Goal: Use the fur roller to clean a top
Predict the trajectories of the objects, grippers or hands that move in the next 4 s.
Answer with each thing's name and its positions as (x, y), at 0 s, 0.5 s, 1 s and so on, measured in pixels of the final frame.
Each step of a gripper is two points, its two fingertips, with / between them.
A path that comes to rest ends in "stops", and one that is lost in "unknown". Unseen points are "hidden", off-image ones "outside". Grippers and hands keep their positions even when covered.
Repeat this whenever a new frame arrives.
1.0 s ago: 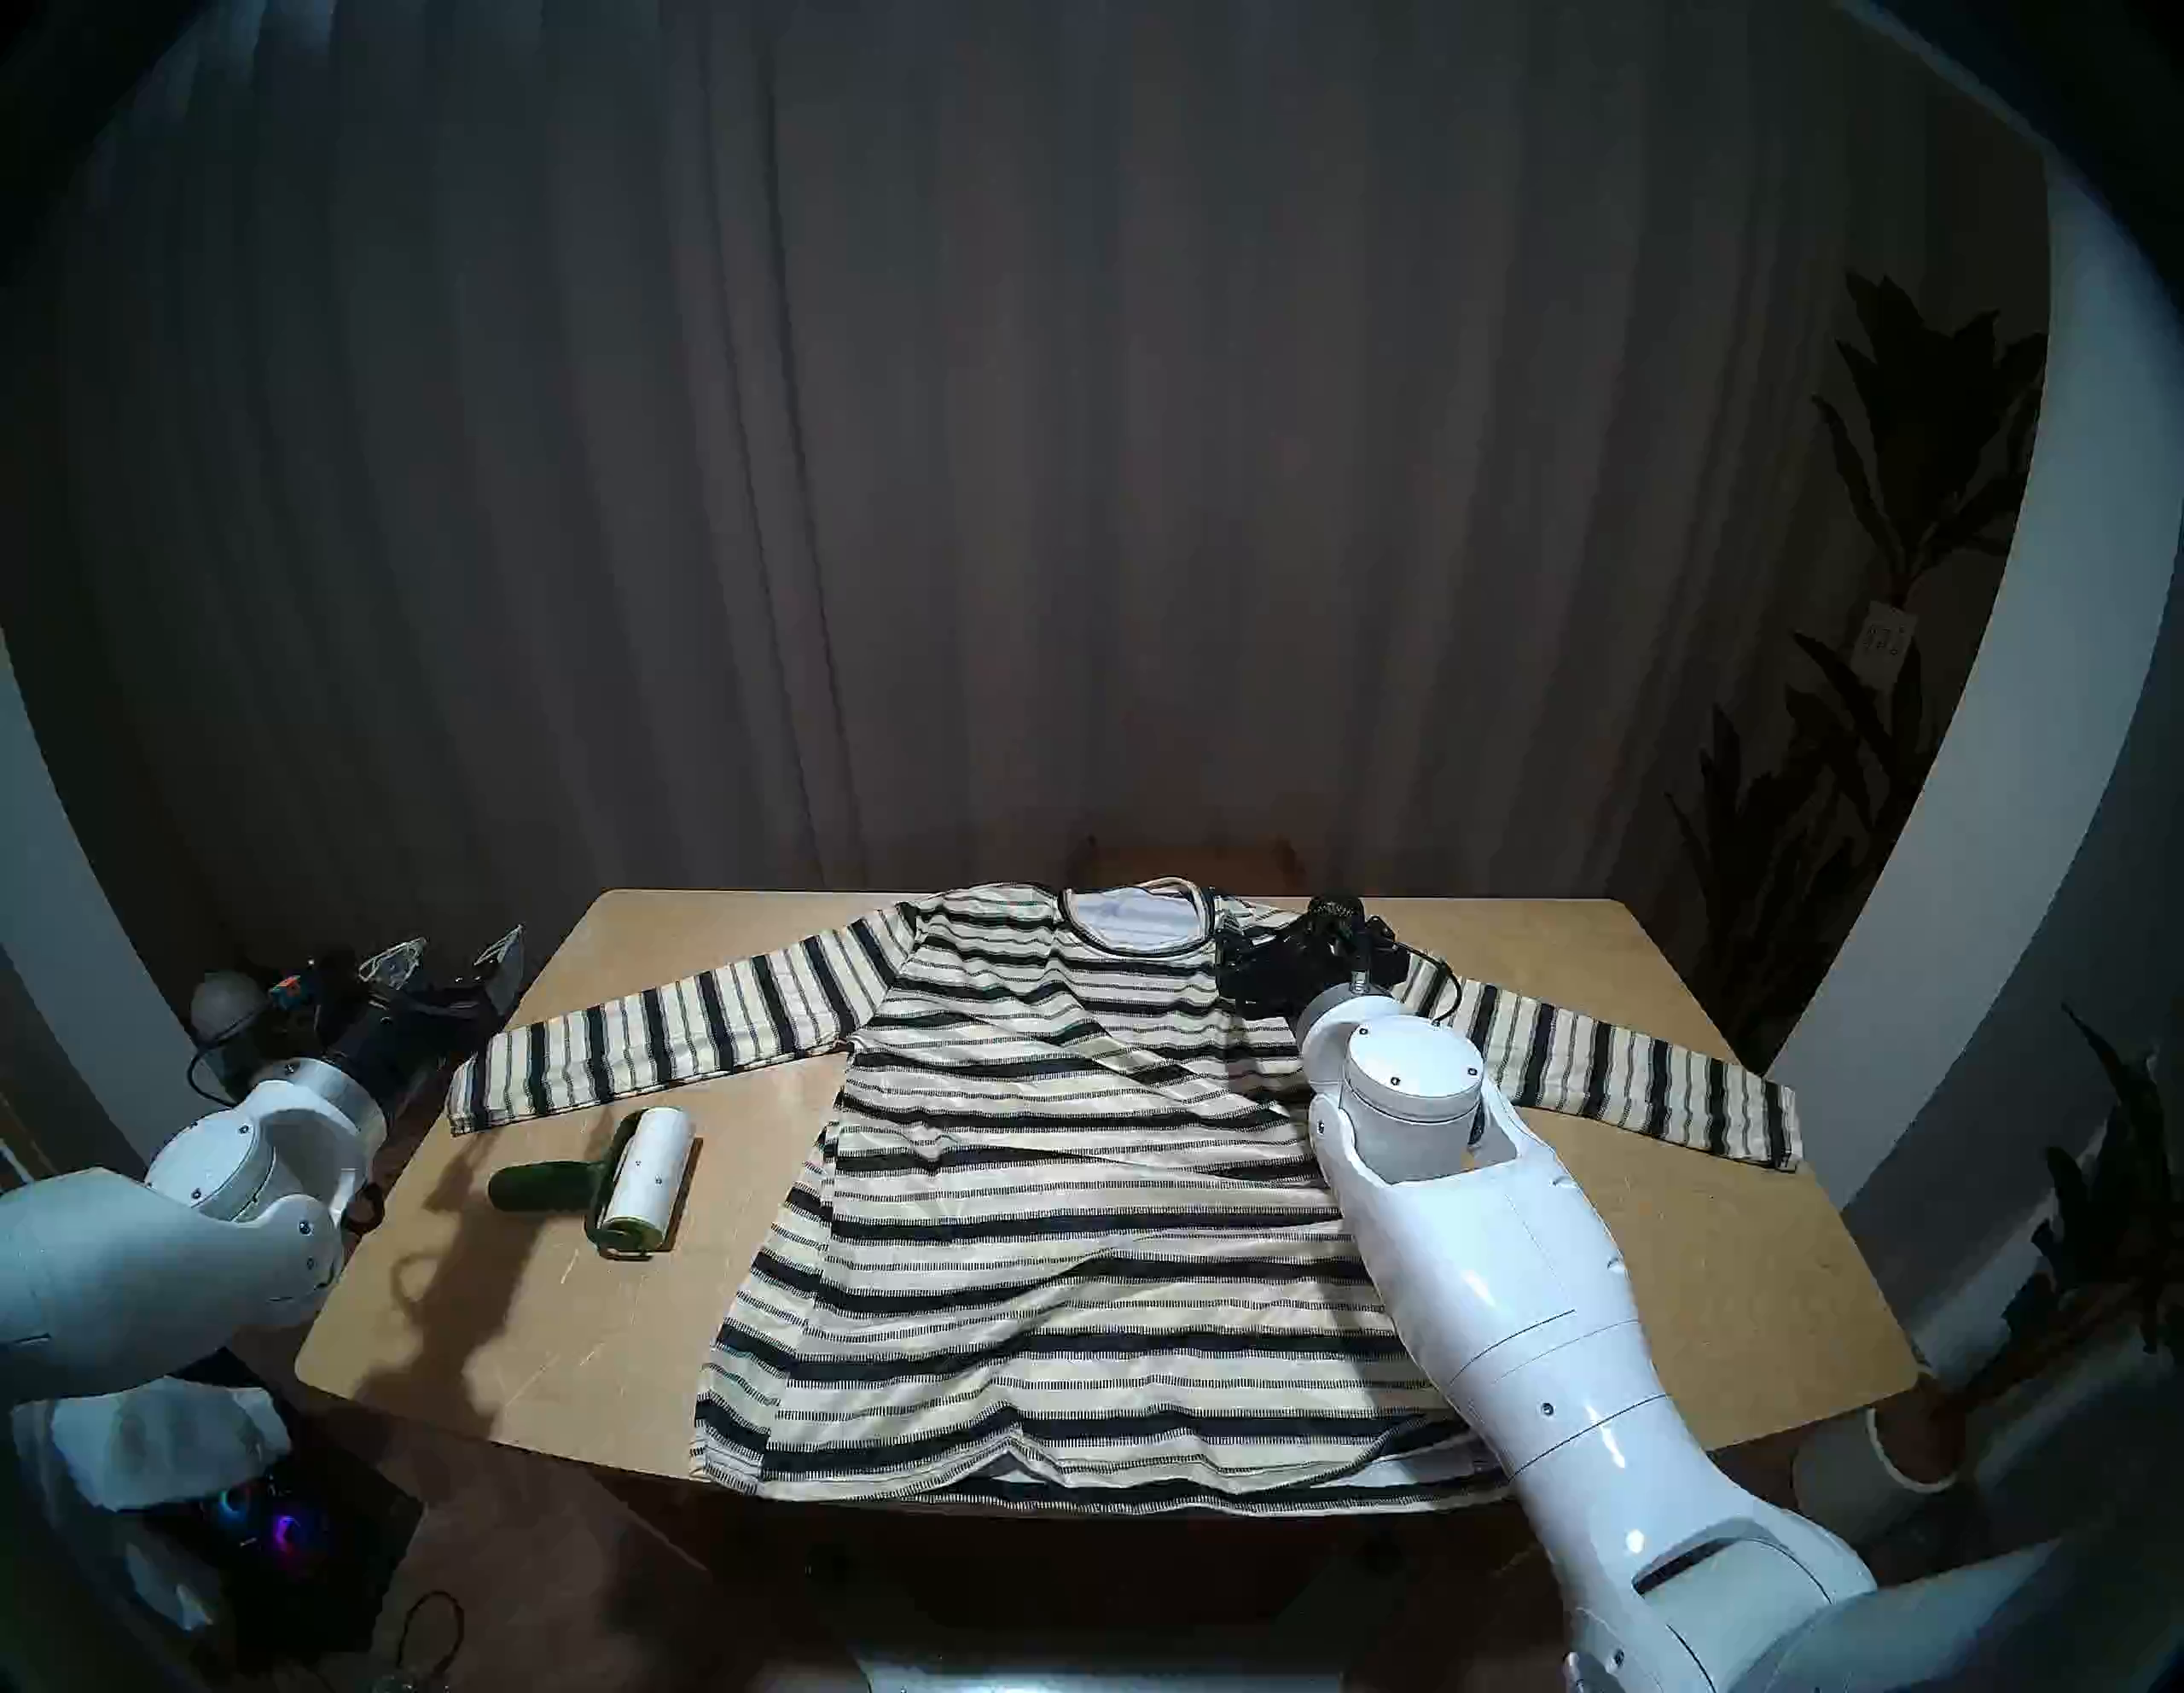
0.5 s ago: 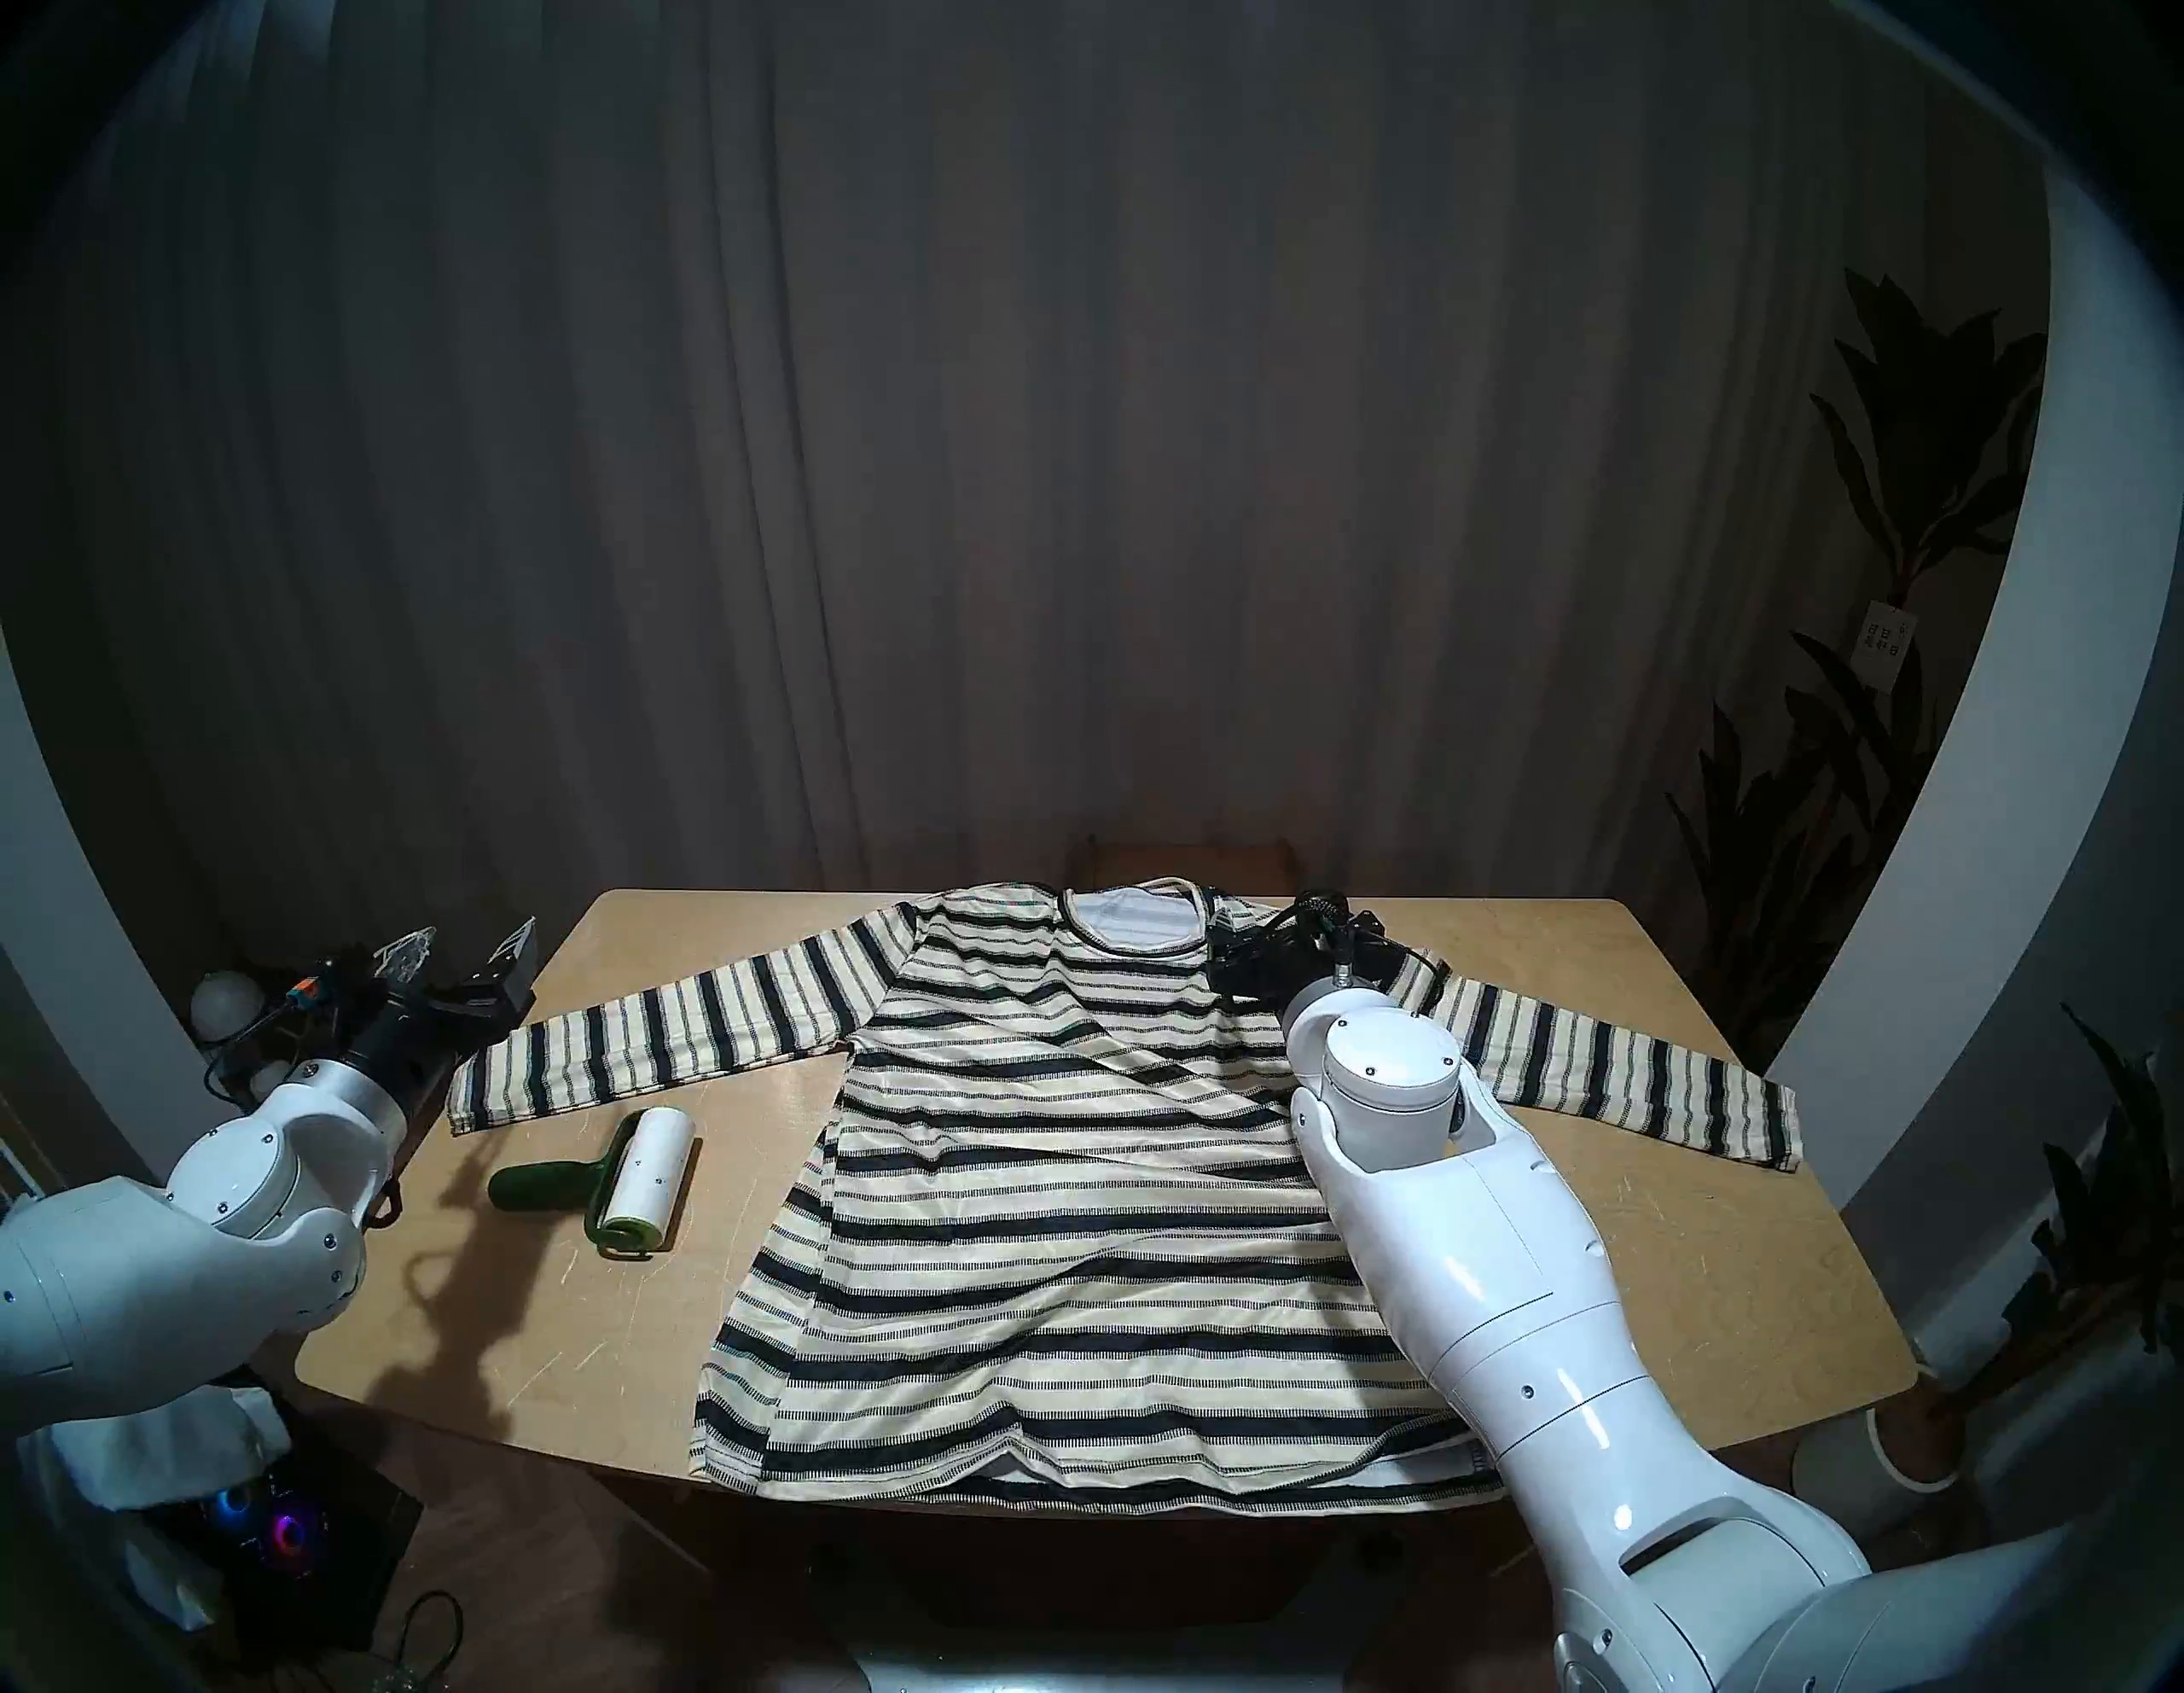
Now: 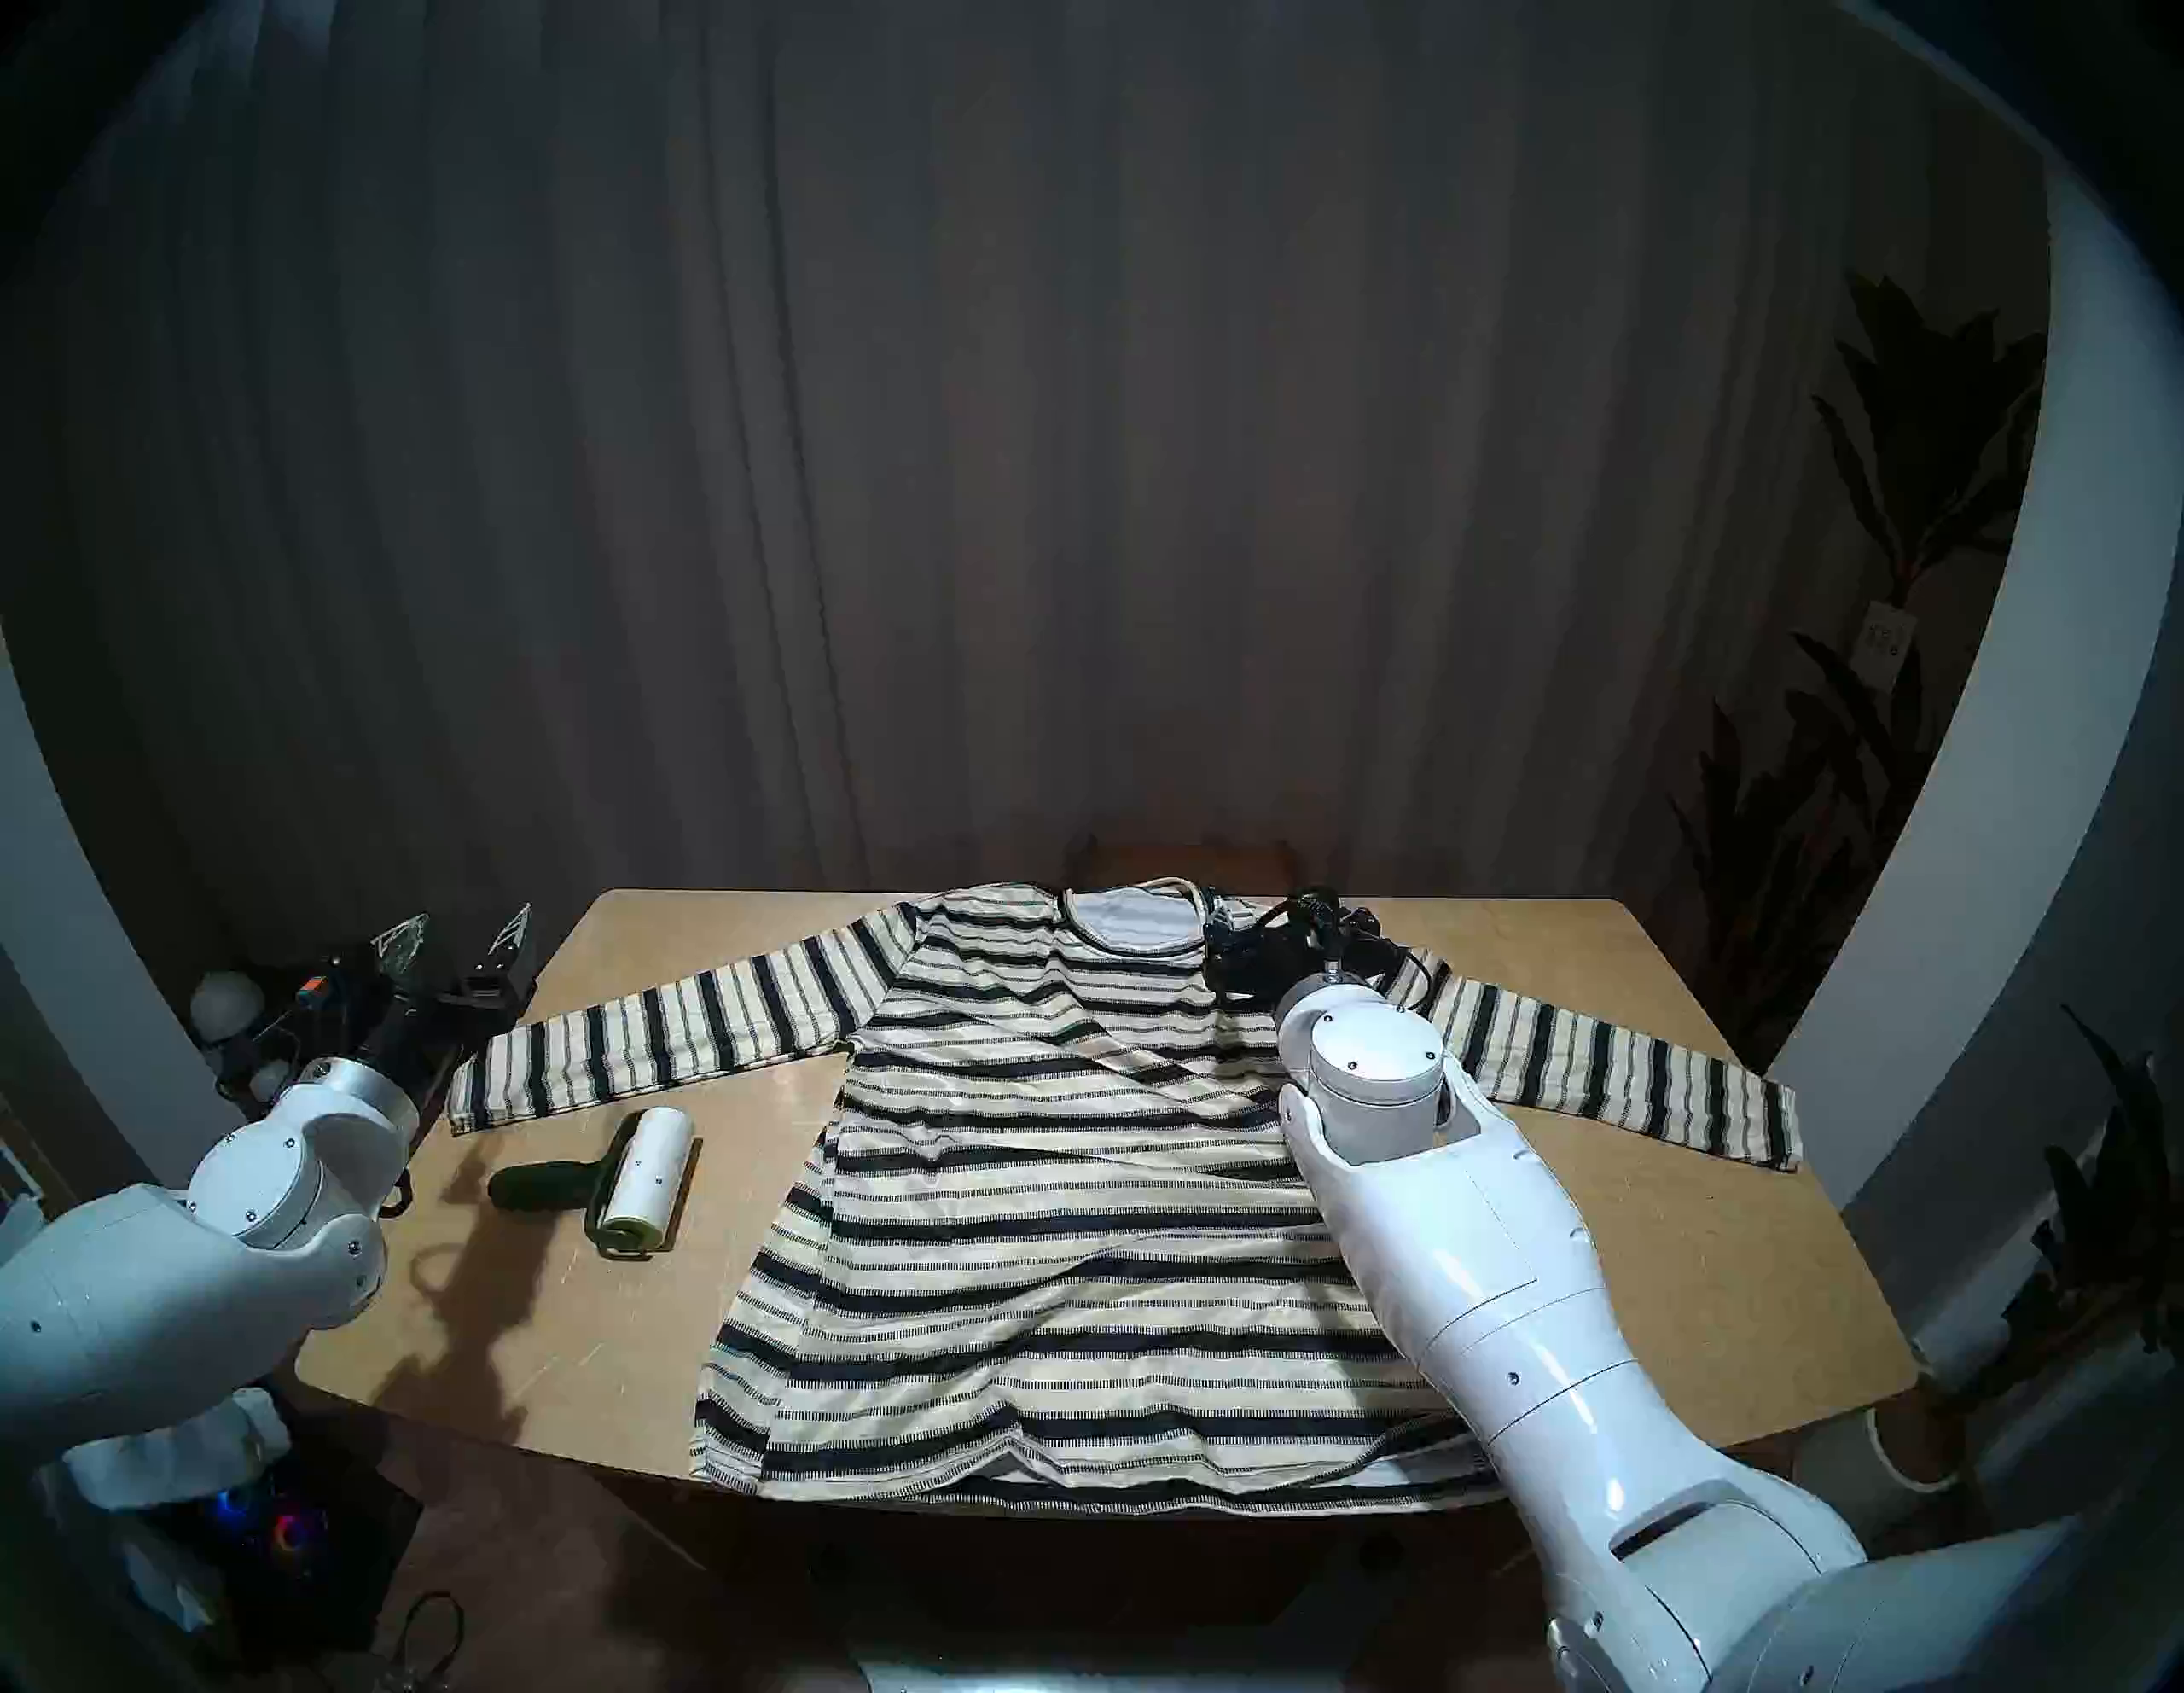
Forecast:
robot's left gripper: (429, 921)/(524, 916) (426, 924)/(523, 916) (459, 921)/(557, 909) (529, 941)/(627, 933) (609, 928)/(707, 926) (690, 880)/(786, 896) (729, 844)/(820, 872) (733, 830)/(820, 852) (742, 823)/(826, 844)
robot's right gripper: (1308, 900)/(1222, 908) (1315, 894)/(1230, 902) (1309, 887)/(1223, 896) (1301, 887)/(1215, 895) (1326, 885)/(1240, 888) (1356, 894)/(1270, 890) stops

